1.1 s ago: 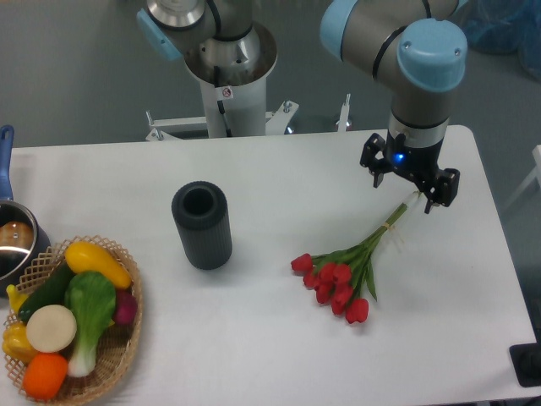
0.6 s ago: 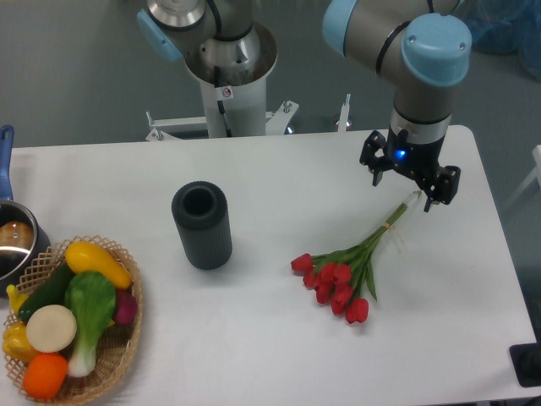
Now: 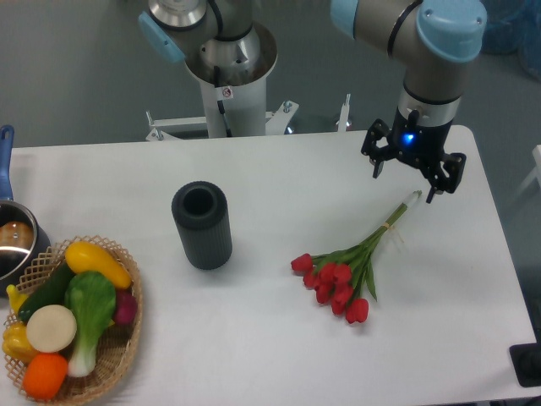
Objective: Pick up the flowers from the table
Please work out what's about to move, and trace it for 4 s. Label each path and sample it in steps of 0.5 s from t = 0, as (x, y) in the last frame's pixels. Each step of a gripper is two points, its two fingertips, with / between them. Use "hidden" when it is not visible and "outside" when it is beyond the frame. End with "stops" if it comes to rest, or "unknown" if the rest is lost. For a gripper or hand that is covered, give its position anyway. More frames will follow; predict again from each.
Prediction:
red tulip bouquet: (349, 266) (349, 266) (349, 266) (349, 266) (349, 266) (349, 264) (349, 262) (361, 258) (378, 255)
gripper: (427, 197)/(379, 174) (425, 193)/(376, 171) (408, 215)/(364, 193) (395, 238)/(354, 216) (384, 257)/(345, 234) (368, 266)/(338, 247) (355, 261)/(347, 257) (366, 253)/(366, 253) (385, 246)/(385, 246)

